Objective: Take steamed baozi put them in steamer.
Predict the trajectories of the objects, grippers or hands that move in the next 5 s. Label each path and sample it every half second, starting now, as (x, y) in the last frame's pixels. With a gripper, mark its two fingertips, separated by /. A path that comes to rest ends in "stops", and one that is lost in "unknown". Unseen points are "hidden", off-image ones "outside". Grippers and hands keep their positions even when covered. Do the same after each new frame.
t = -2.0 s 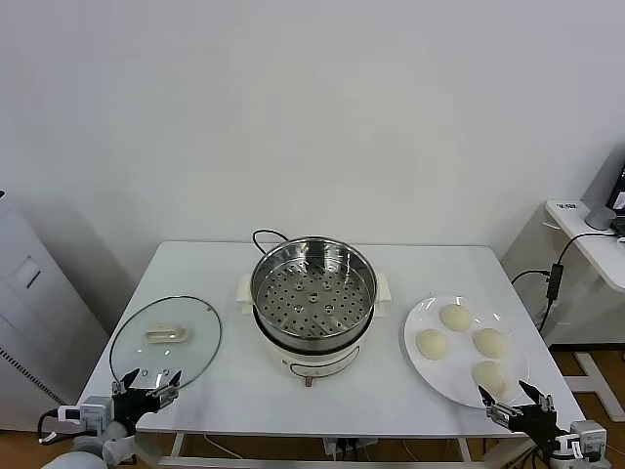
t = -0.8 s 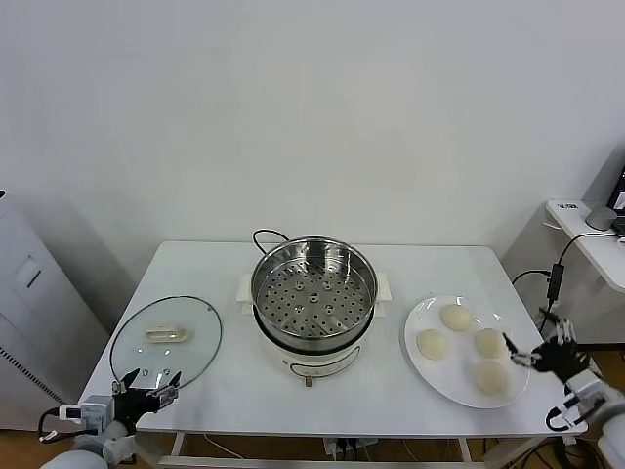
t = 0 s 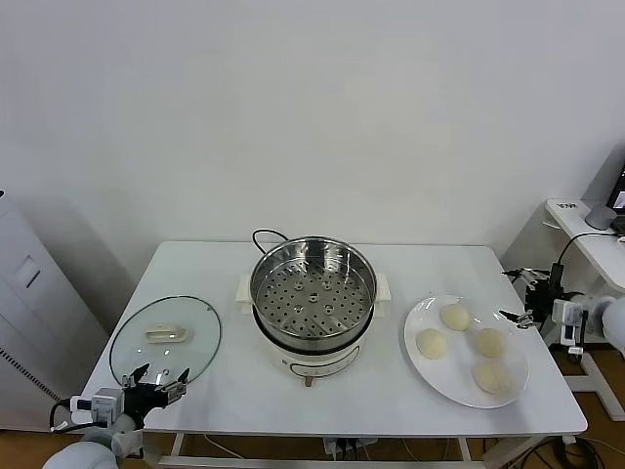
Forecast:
white baozi: (455, 317) (455, 317) (455, 317) (455, 317) (454, 316) (457, 294) (403, 263) (349, 233) (325, 248) (316, 265) (314, 270)
robot's left gripper: (164, 344)/(202, 348) (165, 345)/(203, 349) (166, 345)/(204, 349) (169, 347)/(207, 351) (170, 349)/(208, 353) (171, 349)/(209, 353) (174, 351)/(211, 356) (178, 352)/(215, 357) stops
robot's right gripper: (504, 267)/(503, 303) (480, 278)/(488, 313) (463, 286)/(473, 318) (456, 291)/(465, 318) (455, 298)/(461, 316) (450, 262)/(458, 280) (388, 208)/(402, 225) (331, 218)/(350, 228) (316, 249)/(336, 254) (311, 263)/(331, 266) (305, 262)/(336, 268)

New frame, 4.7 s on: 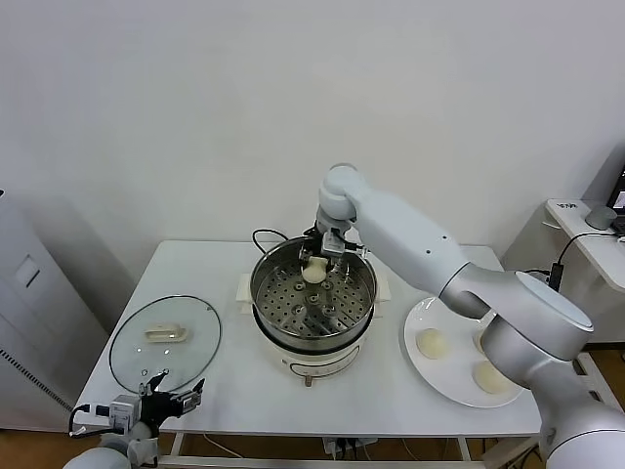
white baozi: (432, 343) (432, 343) (432, 343) (432, 343) (432, 343) (432, 343) (428, 327) (423, 308) (418, 288) (378, 283) (329, 281)
robot's right gripper: (309, 265)/(330, 268) (308, 251)/(342, 259) (357, 235)/(393, 249) (423, 260)/(450, 290) (442, 301)/(460, 333) (436, 315)/(451, 347) (431, 322)/(441, 346) (438, 323)/(446, 339) (418, 269)/(425, 286) (362, 238)/(366, 256) (315, 256)/(316, 273)

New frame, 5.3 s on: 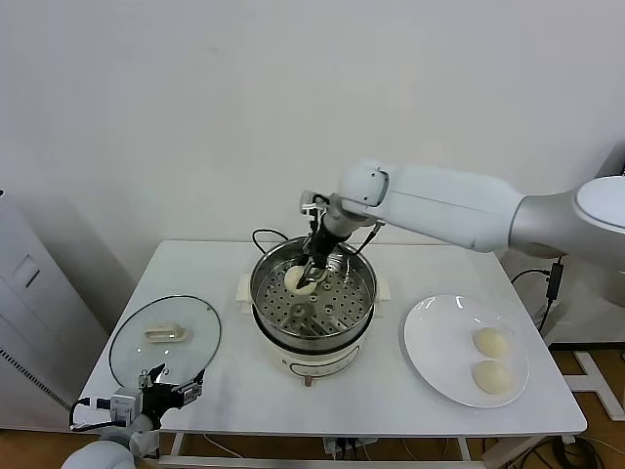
white baozi: (300, 280) (287, 290) stops
white baozi: (491, 377) (491, 377) (491, 377) (491, 377) (491, 377) (491, 377) (491, 377) (491, 373) (491, 367) (491, 360) (457, 307)
robot's right gripper: (302, 267)/(302, 284) (292, 275)/(291, 292) (300, 257)/(299, 289) (372, 239)/(378, 272) (445, 270)/(458, 304) (481, 308)/(499, 342) (488, 333)/(508, 368) (491, 345)/(511, 380) (491, 357)/(504, 381) (494, 353)/(505, 372) (449, 270)/(460, 288)

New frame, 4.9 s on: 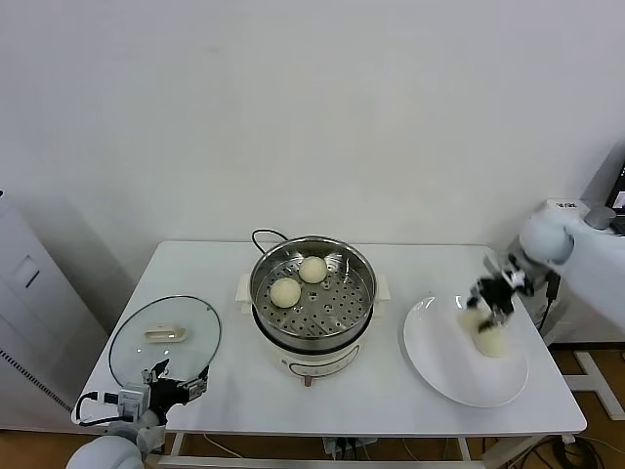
white baozi: (474, 321) (390, 251) (322, 275) (316, 302) (312, 320) stops
robot's right gripper: (465, 290)/(476, 308) (375, 237)/(390, 253) (315, 272)/(336, 279) (309, 306)/(330, 306) (305, 323)/(330, 321) (307, 296)/(345, 297) (372, 238)/(407, 255) (459, 249)/(487, 277) (483, 284)/(507, 314) (491, 308)/(512, 339) (487, 315)/(506, 345)

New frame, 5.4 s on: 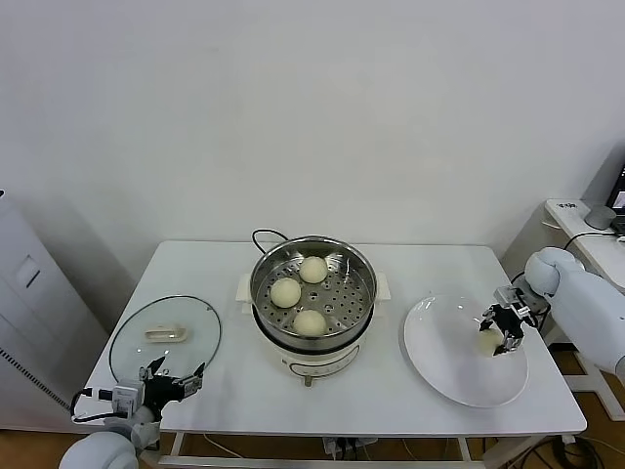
white baozi: (490, 342) (494, 330) (446, 302) (397, 275) (365, 263) (356, 274) (348, 286) (343, 293) stops
robot's left gripper: (180, 338)/(217, 343) (179, 337)/(217, 343) (178, 336)/(216, 342) (178, 334)/(217, 340) (177, 334)/(215, 339) (174, 337)/(213, 341) (173, 338)/(212, 342) (173, 333)/(212, 336) (169, 322)/(208, 324) (165, 316)/(205, 319) (146, 314)/(187, 326)
robot's right gripper: (488, 323)/(500, 343) (491, 311)/(501, 329) (455, 267)/(464, 285) (402, 242)/(409, 259) (360, 252)/(364, 270) (350, 269)/(353, 287) (348, 272)/(352, 299) (338, 237)/(335, 267) (370, 183)/(351, 206) (439, 190)/(409, 203) (479, 250)/(445, 256)

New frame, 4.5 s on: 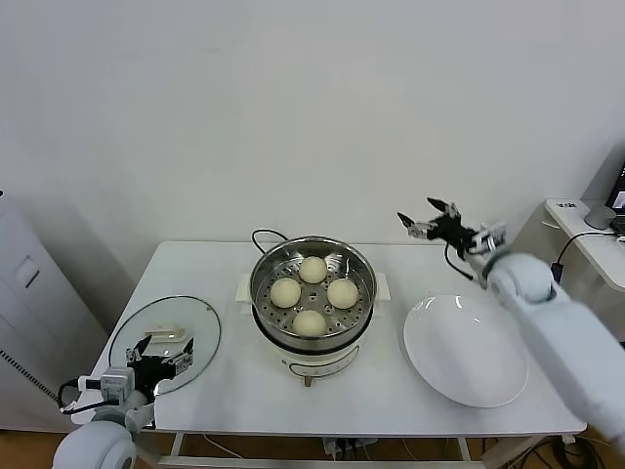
glass lid with cream handle: (165, 345) (165, 345) (165, 345) (165, 345) (165, 345) (165, 345) (159, 336) (152, 324) (151, 289) (185, 278) (229, 274)
robot's left gripper: (165, 316)/(205, 319) (146, 314)/(187, 326) (139, 306)/(169, 328) (161, 298)/(174, 322) (168, 294)/(175, 317) (170, 289)/(176, 311) (175, 294)/(177, 303) (168, 285)/(168, 286) (160, 243)/(161, 244) (196, 229)/(197, 230) (240, 225)/(241, 227)
robot's right gripper: (439, 190)/(409, 203) (479, 250)/(445, 256) (499, 285)/(464, 289) (504, 298)/(469, 300) (503, 304)/(468, 307) (504, 307)/(468, 309) (505, 307)/(470, 310) (509, 306)/(474, 308) (510, 303)/(475, 306) (514, 301)/(478, 304) (518, 303)/(482, 306)

